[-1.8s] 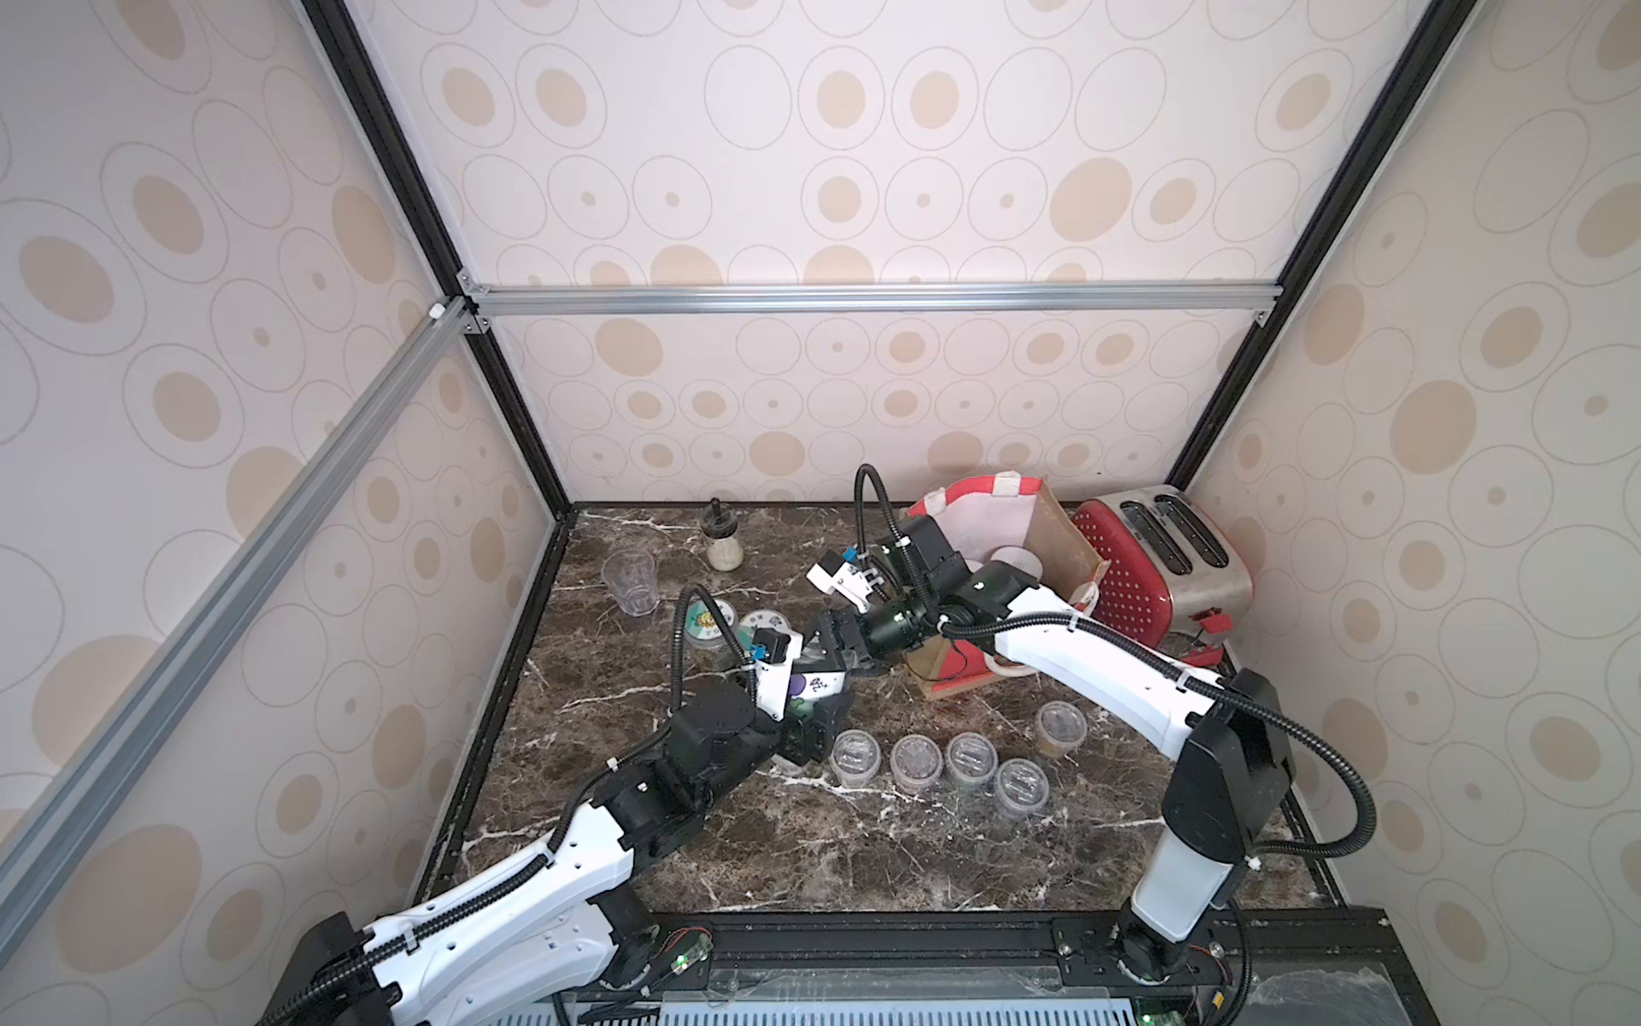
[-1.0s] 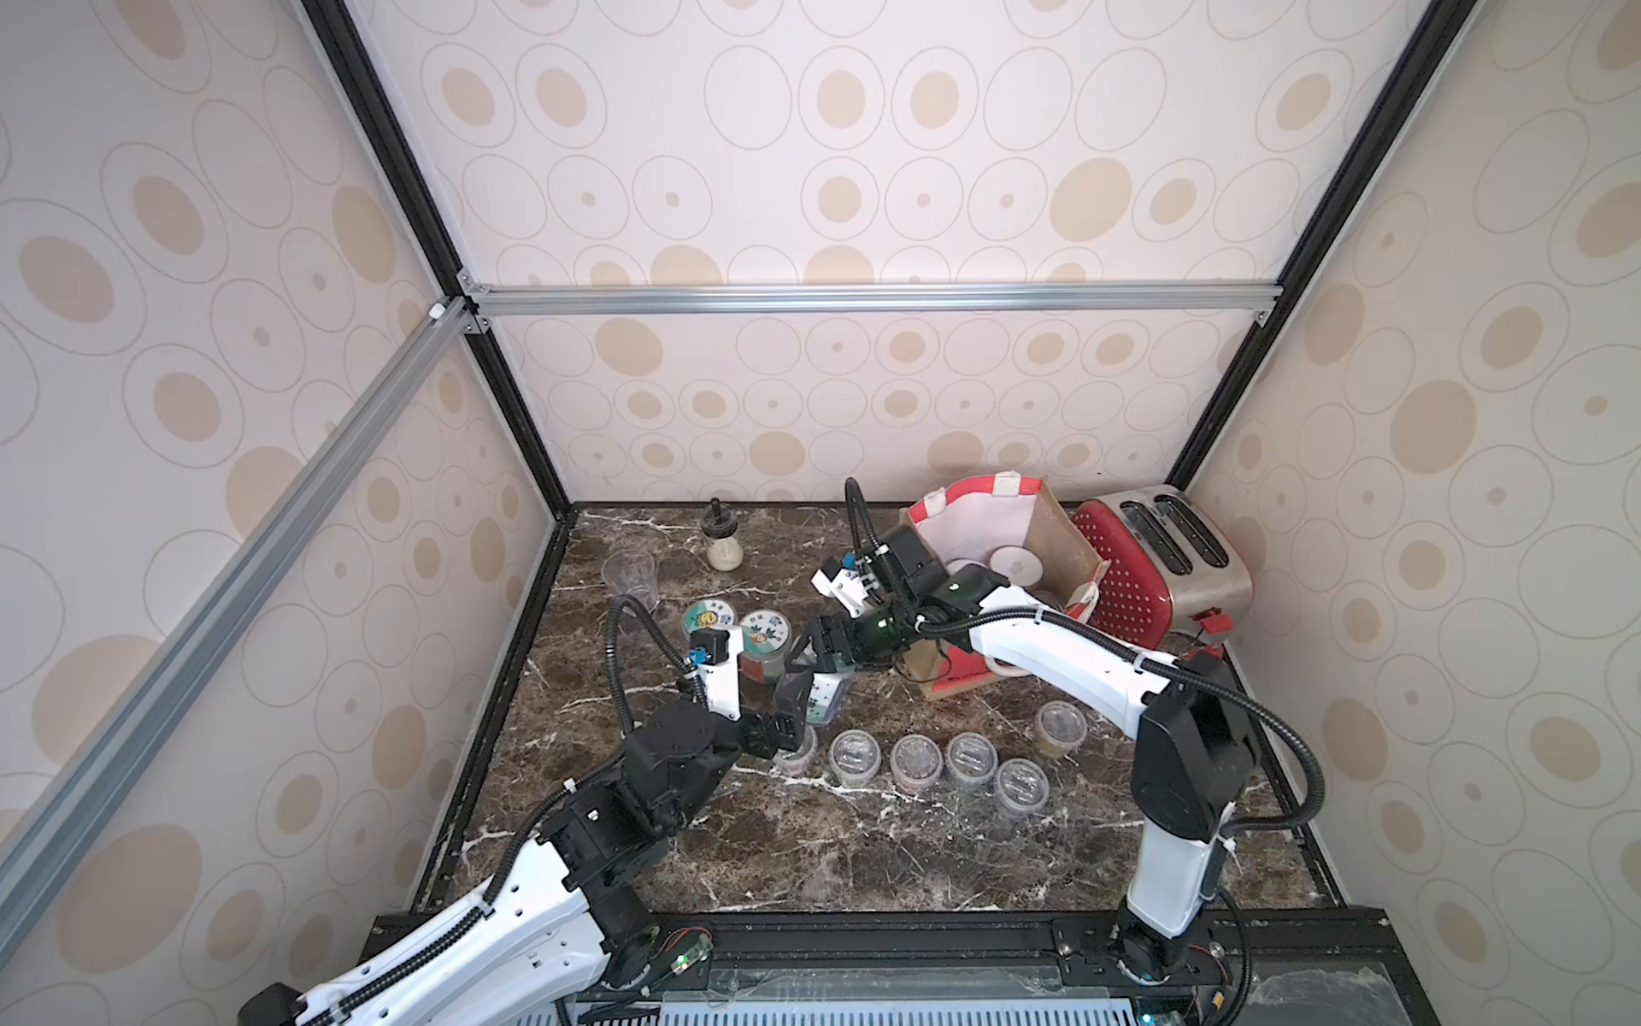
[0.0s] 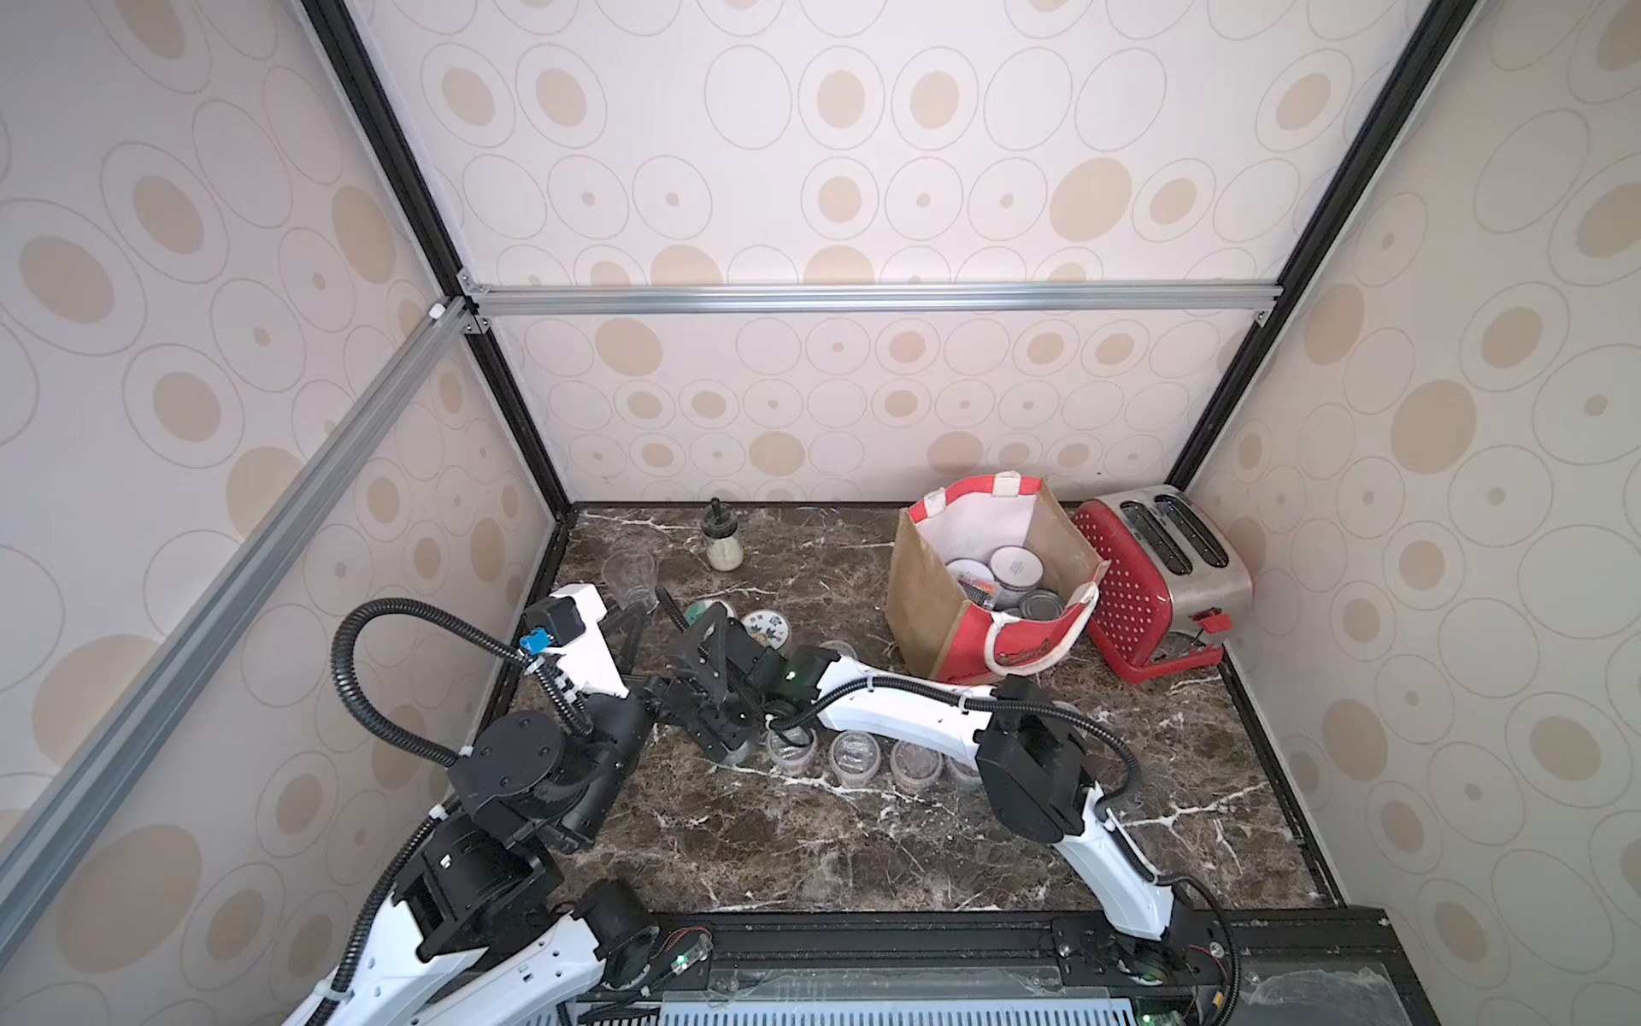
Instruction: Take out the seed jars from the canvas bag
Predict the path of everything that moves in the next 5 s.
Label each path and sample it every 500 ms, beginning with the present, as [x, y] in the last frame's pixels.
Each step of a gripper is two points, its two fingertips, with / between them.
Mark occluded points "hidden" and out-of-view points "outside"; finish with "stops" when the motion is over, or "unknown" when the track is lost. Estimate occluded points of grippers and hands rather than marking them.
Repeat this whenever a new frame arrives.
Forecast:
large clear jar with white lid: [1013, 575] [1013, 575] hidden hidden [1008, 575] [1008, 575] [1008, 575] [1008, 575] hidden hidden [1051, 569]
robot's left gripper: [651, 604]/[727, 605] [652, 600]/[731, 597] [752, 487]/[831, 488] [877, 462]/[936, 479] [930, 492]/[984, 519] [914, 481]/[973, 510] [901, 489]/[957, 505] [926, 502]/[972, 515] [953, 504]/[956, 505] [961, 472]/[964, 474] [990, 470]/[993, 473]
robot's right gripper: [693, 735]/[736, 688] [730, 702]/[780, 654] [953, 562]/[982, 562] [972, 608]/[985, 609] [976, 641]/[989, 642] [984, 639]/[996, 641] [984, 639]/[996, 642] [983, 639]/[995, 642] [983, 635]/[995, 638] [983, 607]/[1001, 611] [984, 649]/[1000, 654]

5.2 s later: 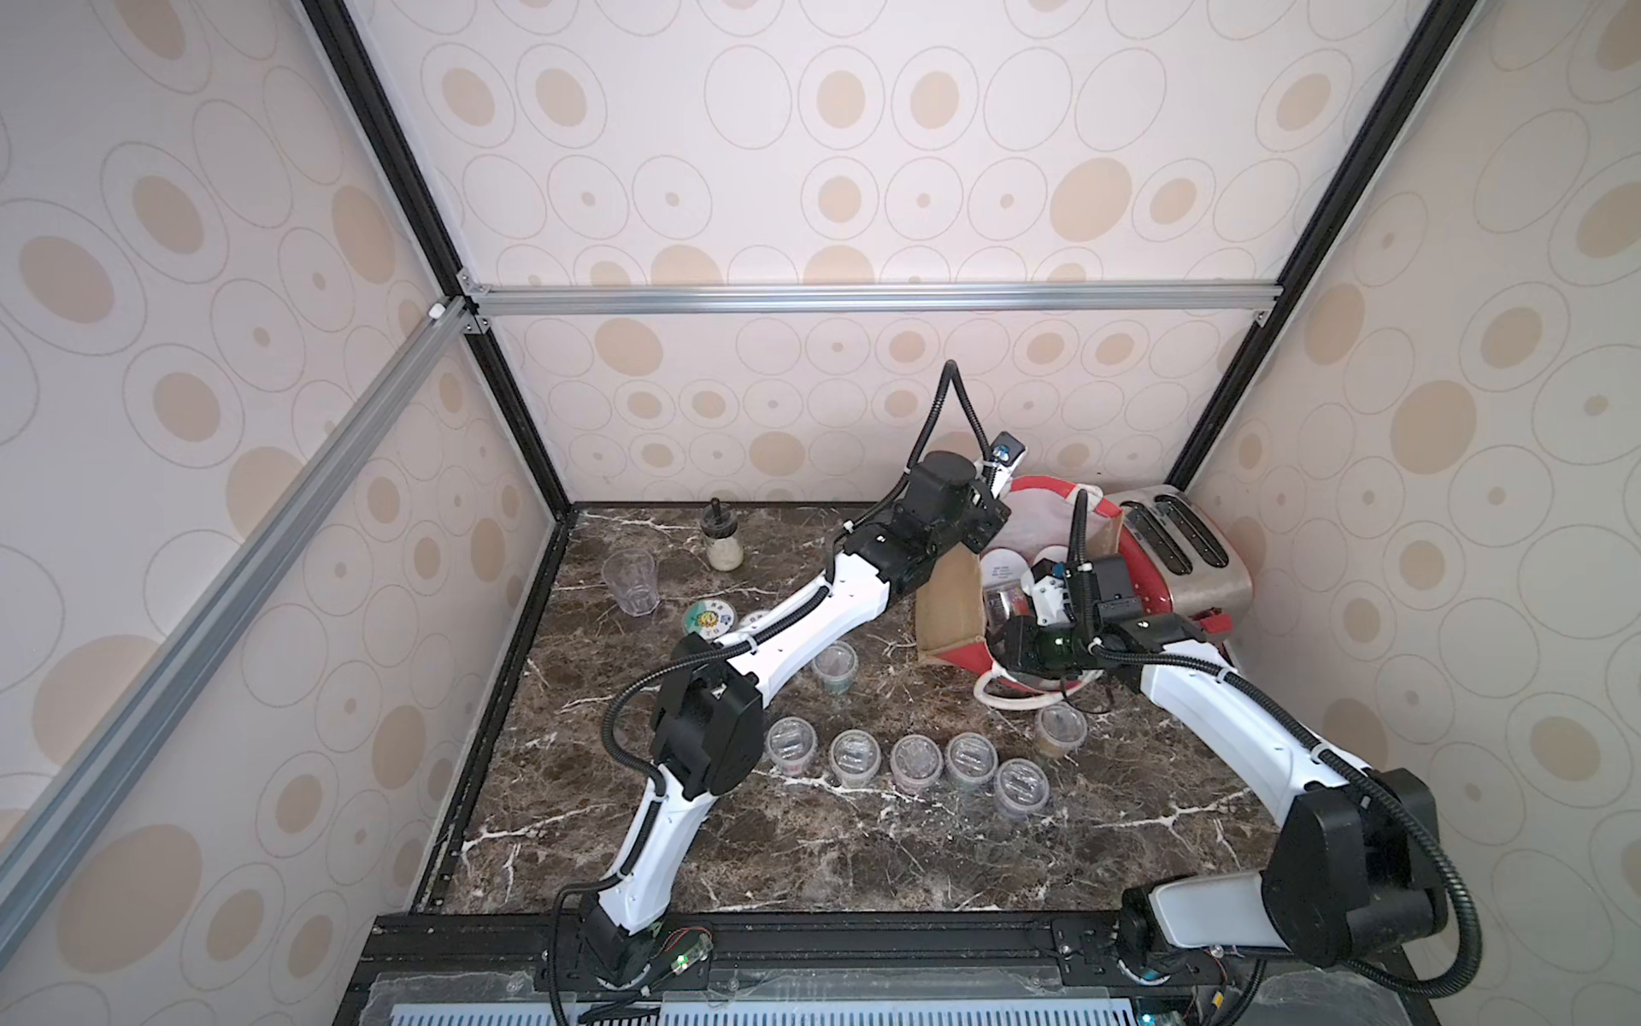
small seed jar with red label: [1008, 587] [1003, 593] [1005, 597] [1010, 605] [1019, 591] [1028, 576] [1004, 560] [973, 548] [963, 546] stops
robot's left gripper: [992, 479]/[995, 482] [990, 514]/[993, 517] [995, 524]/[998, 527] [993, 526]/[996, 529] [985, 515]/[988, 518] [940, 465]/[1010, 498] [917, 536]/[982, 564] [941, 554]/[999, 578] stops
robot's right gripper: [985, 649]/[1006, 654] [1001, 611]/[1041, 624] [1007, 625]/[1060, 638] [997, 616]/[1035, 623] [1005, 606]/[1039, 614] [1029, 552]/[1060, 564] [1005, 519]/[1016, 539] [971, 514]/[975, 537] [961, 508]/[960, 532] stops

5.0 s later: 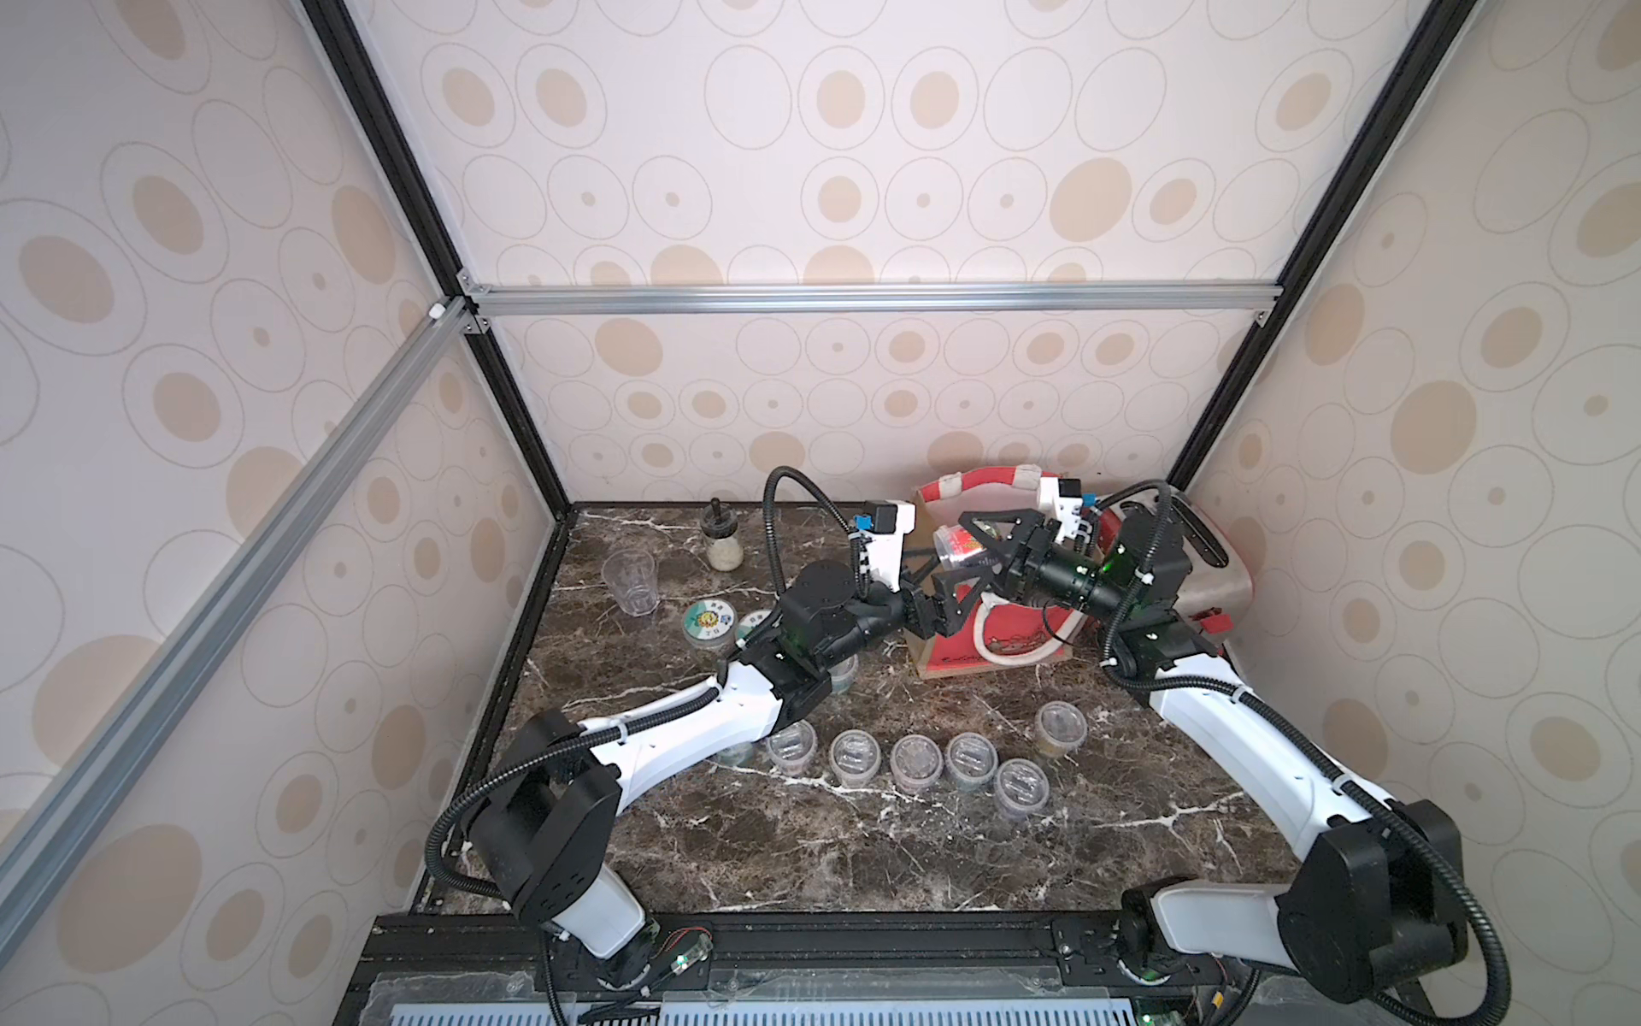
small seed jar with red label: [959, 549] [951, 559] [951, 561] [935, 569] [925, 576] [919, 579] [897, 534] hidden [805, 621] [805, 618] hidden
robot's left gripper: [948, 554]/[992, 574] [940, 553]/[987, 581] [908, 545]/[946, 583] [923, 565]/[955, 602] [925, 572]/[949, 596] [915, 578]/[942, 599] [868, 525]/[911, 538] [817, 569]/[854, 585] [776, 611]/[824, 634] [816, 544]/[877, 560] [893, 484]/[955, 504]
robot's right gripper: [960, 519]/[958, 543] [954, 531]/[953, 555] [952, 533]/[949, 557] [931, 547]/[928, 571] [925, 550]/[923, 575] [935, 557]/[942, 594] [985, 587]/[1019, 616] [996, 601]/[1038, 625] [997, 601]/[1039, 624] [996, 563]/[1029, 576] [994, 608]/[1008, 611]

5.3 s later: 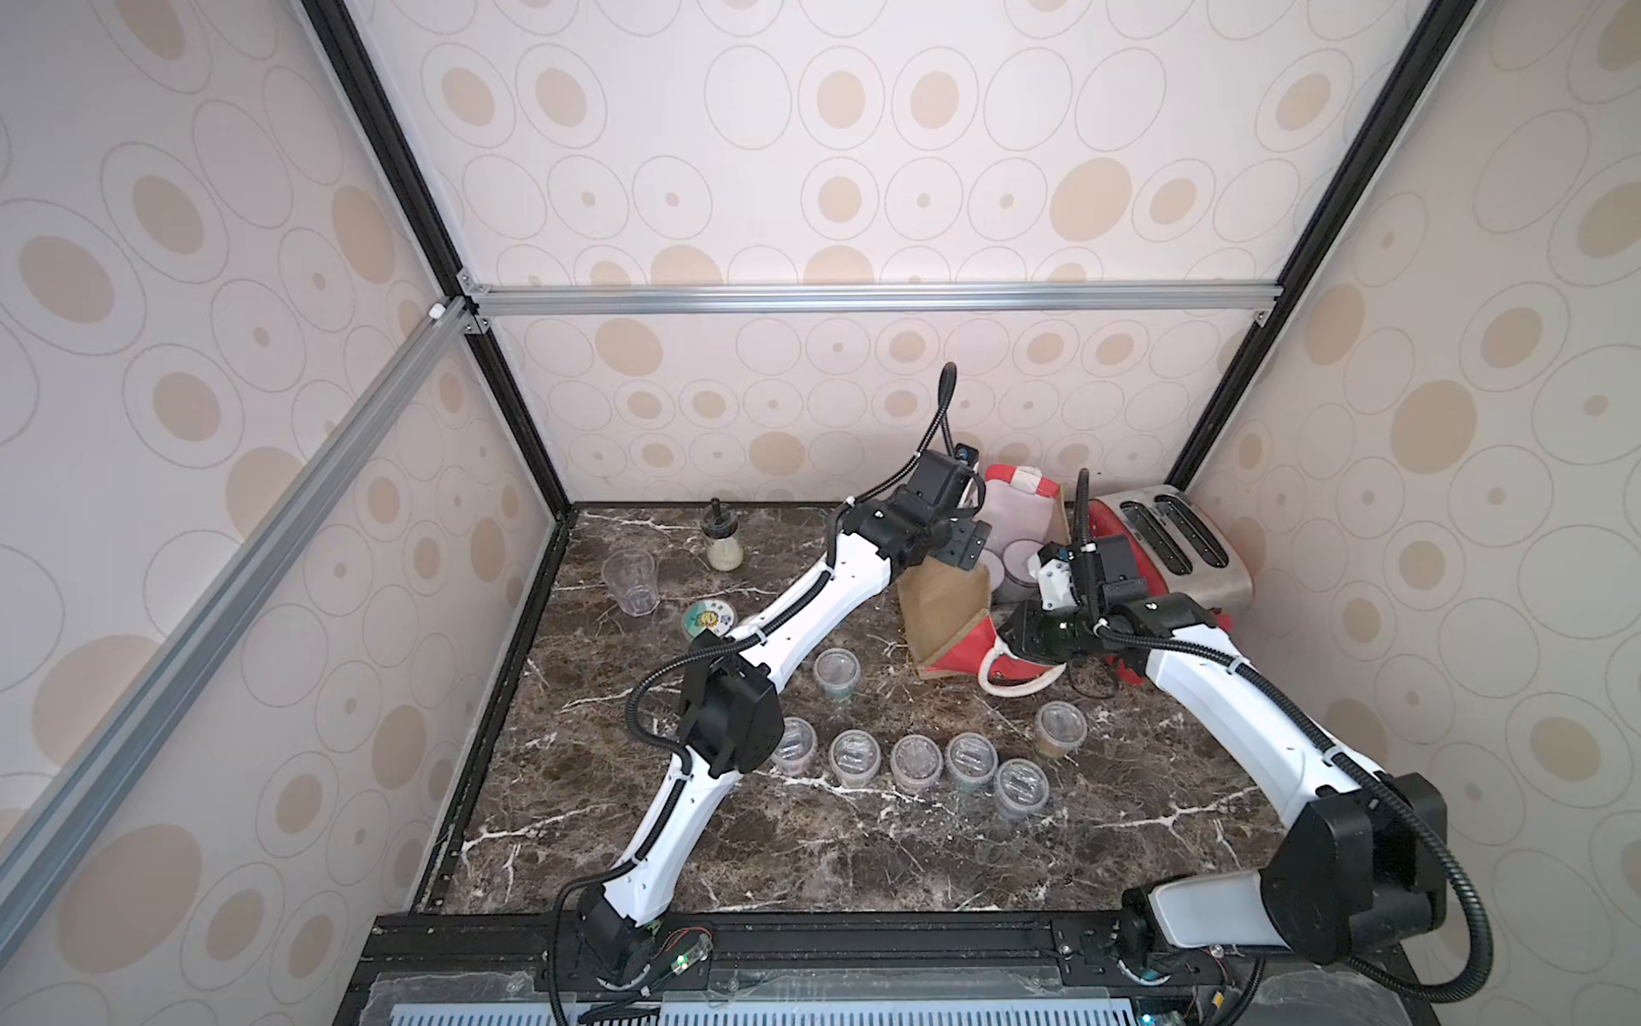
red and tan canvas bag: [992, 577] [995, 582] [997, 587] [1012, 602] [1026, 622] stops
large clear jar with white lid: [1023, 567] [1028, 567] [1033, 569] [1044, 574] [1054, 583] [1056, 587] hidden hidden hidden hidden hidden
seed jar with teal label: hidden [1002, 628] [1005, 634] [1014, 653] [1017, 669] stops
robot's left gripper: [921, 511]/[976, 536] [930, 503]/[991, 529] [961, 515]/[978, 523] [999, 537]/[1003, 540] [1008, 569]/[1012, 573] stops
robot's right gripper: [997, 637]/[1011, 640] [999, 657]/[1013, 661] [1000, 667]/[1014, 671] [1001, 662]/[1025, 669] [1014, 630]/[1057, 646] [1004, 635]/[1057, 649] [991, 593]/[1043, 616] [983, 586]/[1031, 613] stops

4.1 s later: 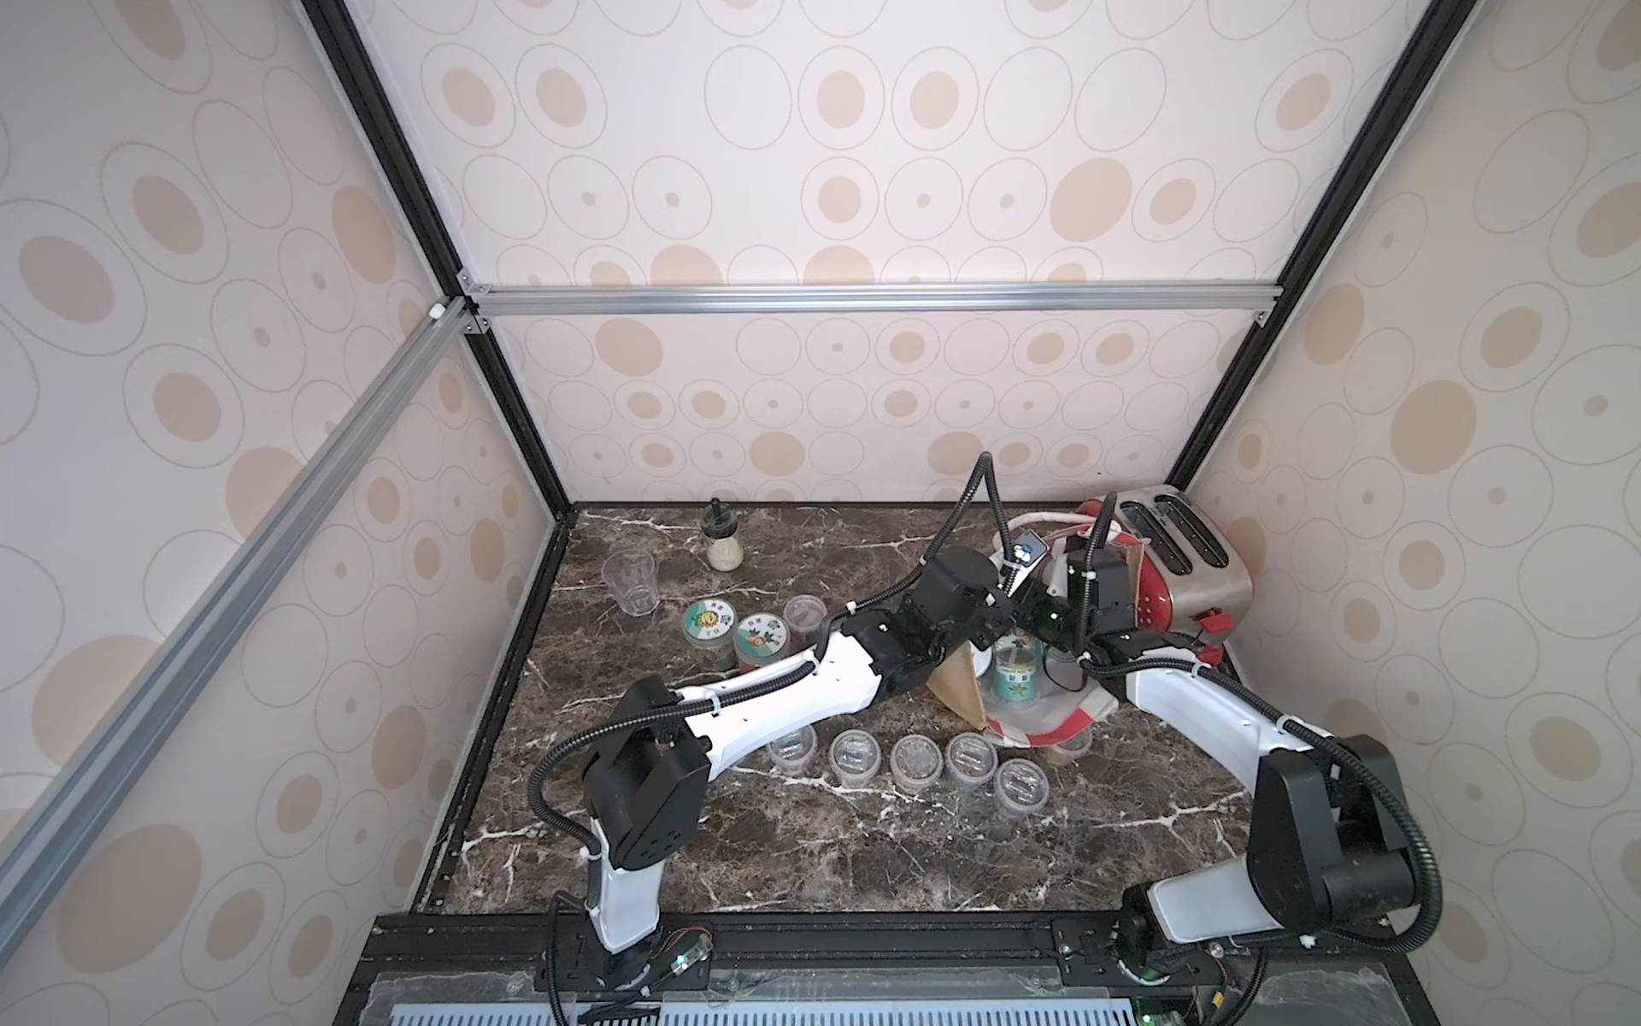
red and tan canvas bag: [1028, 626] [1027, 625] [1026, 624] [1025, 623] [1024, 623] [1019, 624] [1007, 618] [992, 602] [982, 596] [982, 600] [986, 617]
large clear jar with white lid: hidden hidden hidden hidden hidden [1001, 609] [951, 664] [894, 770] [911, 819] stops
seed jar with teal label: [1015, 669] [1013, 668] [1011, 667] [1011, 668] [1012, 670] [1008, 674] [1000, 677] hidden [970, 644] [972, 646] [970, 663]
white-lidded jar: [974, 654] [972, 653] [970, 652] [969, 652] [967, 652] [962, 653] [954, 654] hidden [926, 624] [926, 628] [928, 639]
silver tin can: hidden hidden hidden hidden hidden [1071, 662] [1059, 667] hidden [1026, 647] [1026, 652] hidden
robot's left gripper: [1006, 573]/[1009, 577] [1006, 573]/[1009, 577] [1004, 574]/[1007, 577] [999, 574]/[1003, 577] [987, 555]/[991, 558] [951, 530]/[955, 533] [943, 520]/[947, 522] [935, 496]/[939, 498] [932, 501]/[935, 503] [930, 510]/[934, 512] [952, 528]/[957, 531]
robot's right gripper: [985, 583]/[1032, 609] [981, 581]/[1028, 606] [974, 581]/[1023, 606] [974, 584]/[1017, 605] [988, 584]/[1035, 601] [1010, 586]/[1059, 591] [946, 668]/[980, 646] [881, 802]/[913, 754] [904, 837]/[938, 783] [913, 786]/[962, 726] [968, 651]/[1040, 637]

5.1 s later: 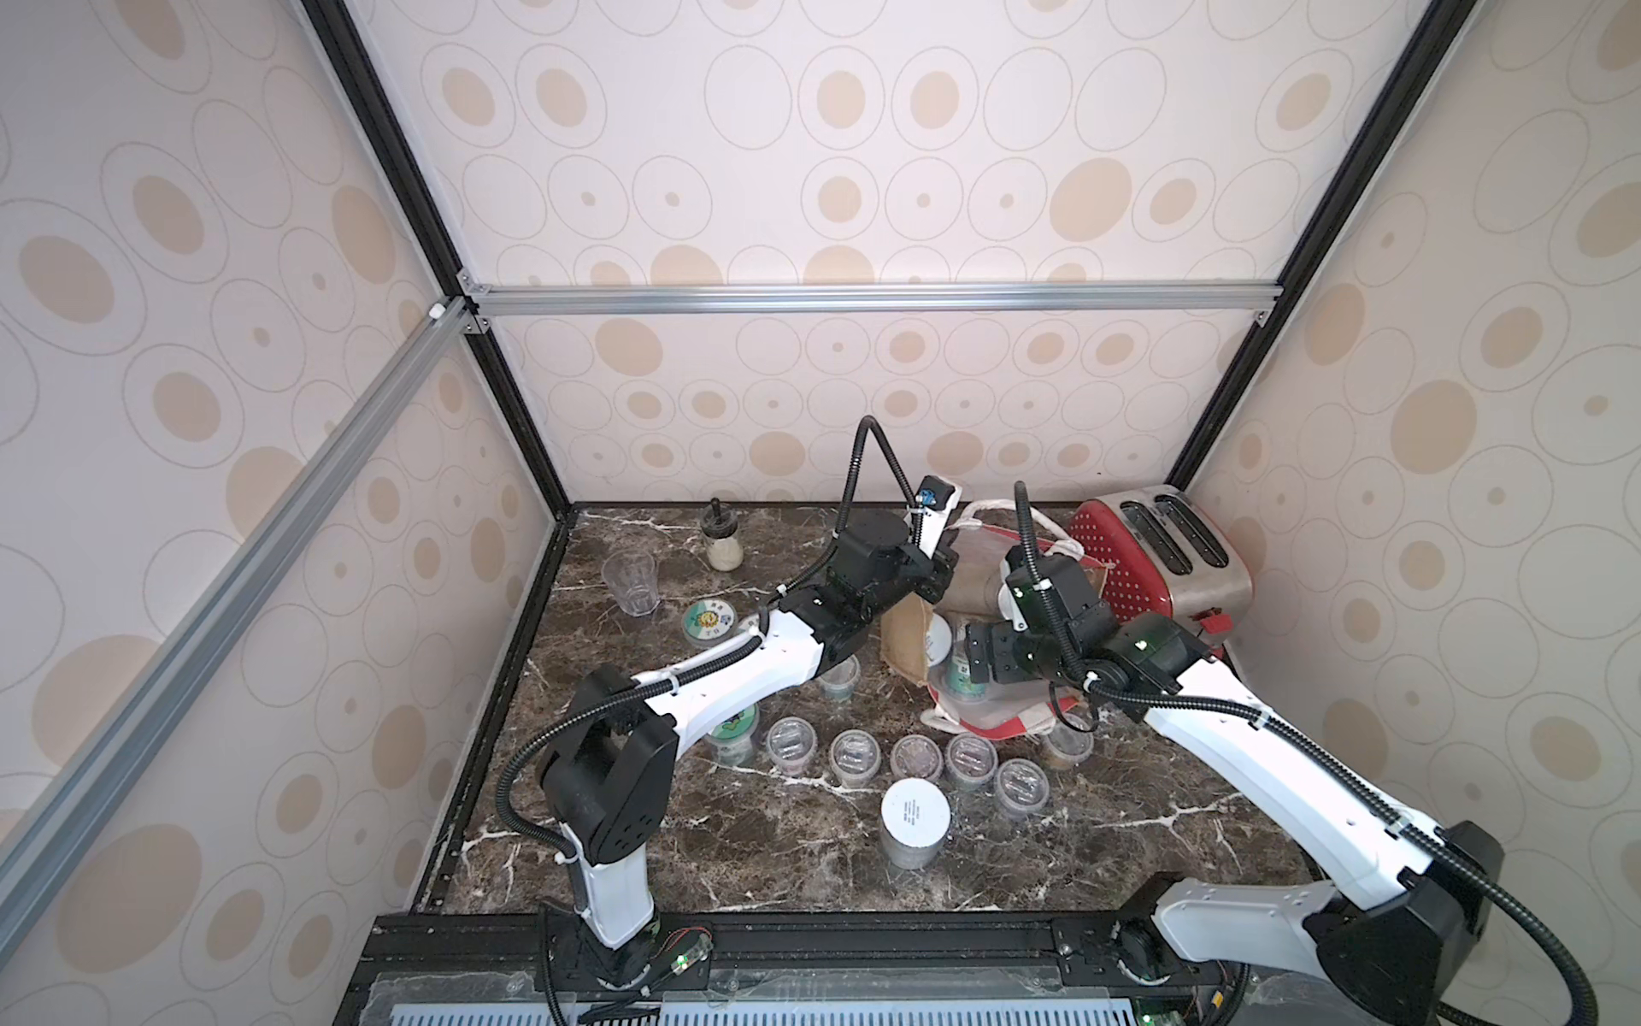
large clear jar with white lid: [1018, 608] hidden hidden hidden [995, 598] [990, 593] [995, 579] [999, 569] [952, 620] [860, 750] [828, 822]
seed jar with teal label: [969, 667] [969, 664] [969, 661] [969, 658] [967, 652] [964, 644] [983, 644] [991, 645] [990, 646] hidden [985, 634]
robot's left gripper: [954, 529]/[958, 532] [952, 534]/[956, 537] [952, 537]/[956, 539] [952, 540]/[956, 543] [951, 546]/[955, 548] [949, 547]/[953, 549] [944, 532]/[948, 534] [927, 513]/[932, 514] stops
robot's right gripper: [969, 645]/[1039, 636] [959, 634]/[1025, 634] [989, 612]/[1056, 625] [988, 597]/[1052, 613] [970, 584]/[1032, 594] [969, 578]/[1021, 582] [962, 569]/[1014, 573] [962, 566]/[1013, 564] [945, 617]/[990, 597] [850, 797]/[874, 739] [830, 864]/[850, 799]

